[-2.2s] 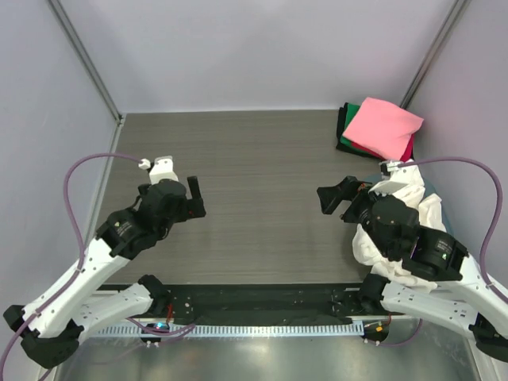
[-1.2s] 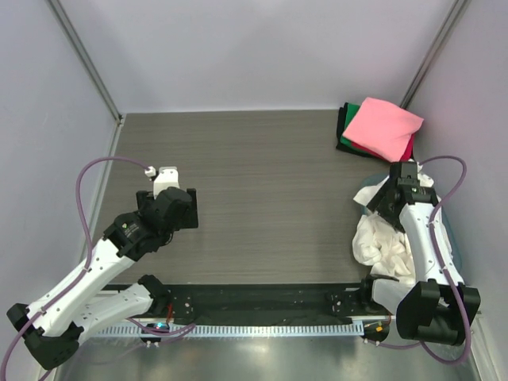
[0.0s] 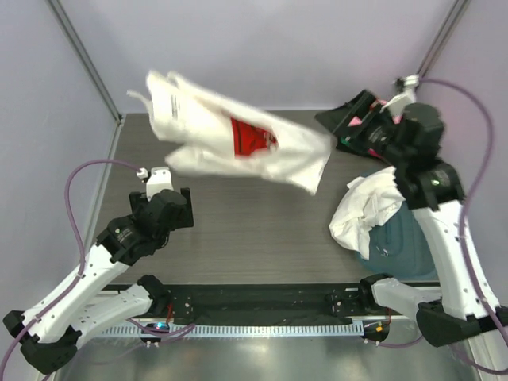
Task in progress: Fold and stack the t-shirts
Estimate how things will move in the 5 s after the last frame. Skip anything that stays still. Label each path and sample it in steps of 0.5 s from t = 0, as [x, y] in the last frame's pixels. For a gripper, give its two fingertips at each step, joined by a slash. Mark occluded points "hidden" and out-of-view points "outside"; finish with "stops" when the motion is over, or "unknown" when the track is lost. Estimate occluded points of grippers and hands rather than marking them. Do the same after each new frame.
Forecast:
white t-shirt with red print: [237, 137] [242, 205] stops
plain white crumpled t-shirt: [371, 204] [371, 204] [371, 204] [371, 204] [374, 204] [393, 203] [402, 207] [410, 208] stops
teal plastic bin: [395, 226] [395, 226] [395, 226] [395, 226] [390, 224] [400, 225] [408, 225] [420, 224] [425, 225] stops
robot's left gripper: [154, 212]/[186, 209] [154, 213]/[186, 209] [170, 226]/[200, 221] [170, 228]/[199, 221] [169, 228]/[198, 220] [170, 228]/[198, 220] [170, 228]/[199, 220] [177, 236]/[203, 227] [191, 268]/[204, 259] [191, 261]/[200, 253] [197, 254]/[197, 254]
robot's right gripper: [319, 114]/[337, 127] [307, 181]/[329, 194] [292, 217]/[318, 222] [329, 210]/[358, 217] [340, 215]/[344, 215] [364, 202]/[364, 202] [342, 188]/[365, 198] [340, 217]/[361, 234] [327, 215]/[353, 228] [316, 222]/[341, 234] [312, 228]/[335, 238]

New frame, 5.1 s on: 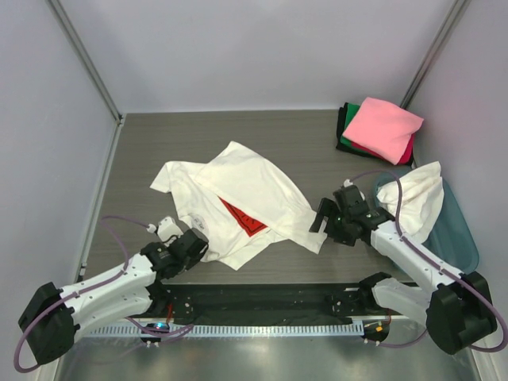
white t-shirt with red print: [242, 205] [240, 206] [237, 203] [233, 182] [240, 167] [251, 185] [261, 203] [268, 215] [268, 215] [253, 217] [237, 219]
robot's left gripper: [197, 254]/[197, 254] [195, 253]/[195, 253] [191, 242]/[191, 242] [143, 147]/[143, 147] [42, 136]/[42, 136] [4, 93]/[4, 93] [180, 80]/[182, 80] [170, 166]/[192, 160] [192, 217]/[210, 210] [168, 206]/[185, 198] [147, 190]/[165, 182]
robot's right gripper: [310, 230]/[333, 239] [305, 248]/[321, 252] [308, 238]/[308, 238] [336, 120]/[336, 120] [374, 96]/[374, 96] [472, 83]/[472, 83] [337, 116]/[348, 124] [315, 156]/[339, 167] [301, 192]/[324, 200] [283, 211]/[305, 217] [249, 242]/[274, 244]

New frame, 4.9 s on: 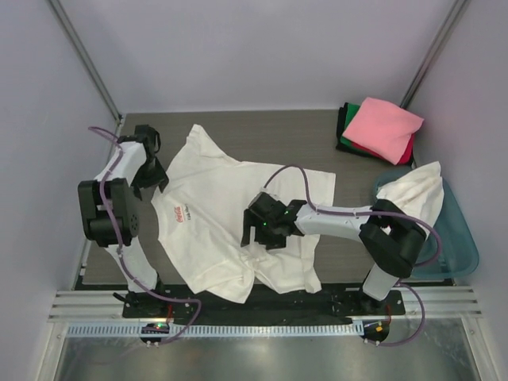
white t-shirt with red print: [237, 219] [237, 219] [237, 219] [237, 219] [237, 219] [237, 218] [237, 216] [240, 205] [242, 183] stops
robot's left gripper: [144, 199]/[162, 191] [182, 148]/[195, 140] [197, 154]/[208, 148] [202, 154]/[210, 149] [214, 140]/[214, 140] [221, 161]/[242, 150] [172, 190]/[193, 178] [165, 176]/[186, 166] [159, 160]/[181, 152] [169, 216]/[194, 206] [192, 259]/[211, 248]
robot's right gripper: [243, 243]/[267, 245] [280, 232]/[306, 235] [290, 238]/[314, 242] [292, 240]/[315, 244] [292, 241]/[316, 245] [290, 227]/[315, 231] [290, 192]/[313, 199] [295, 160]/[316, 168] [285, 139]/[306, 145] [297, 184]/[321, 191] [306, 223]/[329, 232]

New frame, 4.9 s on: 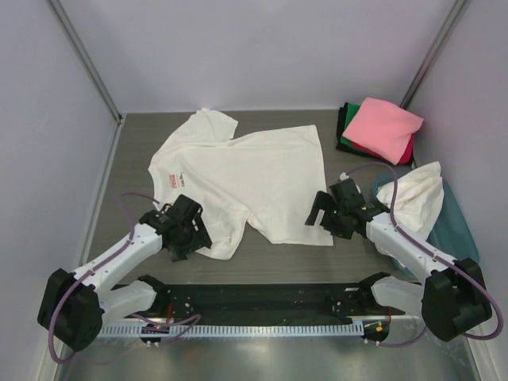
white t-shirt with red print: [242, 183] [242, 183] [241, 184] [236, 189] [237, 193] [237, 193] [237, 193] [237, 193] [239, 188] [241, 180] [242, 174]
robot's left gripper: [189, 256]/[209, 246] [200, 256]/[212, 249] [205, 248]/[205, 248] [180, 262]/[180, 262] [176, 262]/[176, 262] [175, 261]/[175, 261] [174, 260]/[174, 260] [174, 259]/[174, 259] [174, 249]/[174, 249] [178, 206]/[178, 206] [180, 168]/[180, 168]
robot's right gripper: [306, 223]/[330, 232] [302, 225]/[325, 234] [295, 226]/[317, 235] [298, 216]/[318, 228] [314, 230]/[337, 243] [329, 238]/[349, 255] [338, 241]/[344, 247] [339, 242]/[339, 242] [338, 236]/[338, 236] [337, 209]/[337, 209] [331, 184]/[331, 184]

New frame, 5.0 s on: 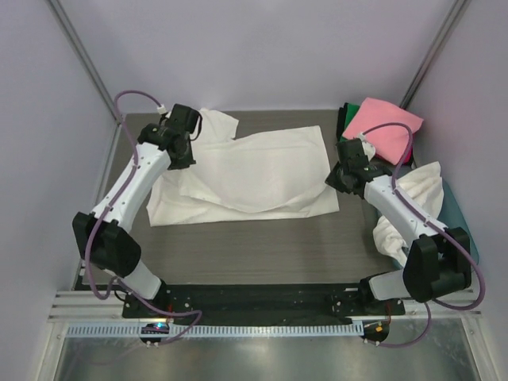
white t-shirt with red print: [242, 174] [242, 172] [242, 172] [242, 172] [242, 172] [240, 167] [236, 166] [239, 195] stops
robot's left gripper: [180, 167]/[180, 167] [182, 153]/[182, 153] [172, 150]/[195, 149] [142, 213]/[161, 195] [158, 226]/[170, 207] [162, 179]/[162, 179] [153, 214]/[153, 214] [146, 241]/[157, 219] [130, 173]/[145, 153] [162, 123]/[176, 111] [177, 123]/[188, 111]
robot's right gripper: [331, 182]/[331, 182] [330, 176]/[330, 176] [321, 160]/[337, 169] [325, 196]/[338, 204] [325, 201]/[336, 209] [326, 178]/[326, 178] [331, 207]/[331, 208] [325, 228]/[338, 240] [314, 208]/[329, 219] [291, 240]/[305, 244] [288, 235]/[301, 238]

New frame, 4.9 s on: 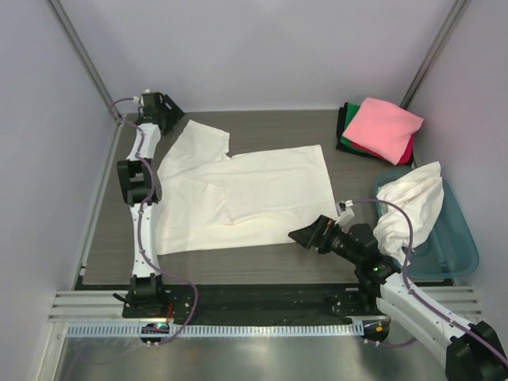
robot's left gripper: [174, 125]/[185, 113] [190, 122]/[198, 114] [191, 121]/[191, 121] [189, 120]/[189, 120] [189, 120]/[189, 120] [189, 120]/[189, 120] [189, 120]/[189, 120] [190, 114]/[190, 114] [178, 117]/[189, 109] [178, 130]/[191, 122] [188, 125]/[197, 121]
robot's right gripper: [289, 234]/[302, 237] [288, 235]/[300, 239] [287, 235]/[300, 240] [295, 174]/[316, 182] [308, 142]/[323, 148] [310, 143]/[323, 147] [316, 146]/[316, 146] [316, 143]/[316, 143] [317, 158]/[317, 158] [314, 177]/[314, 177] [311, 171]/[311, 171]

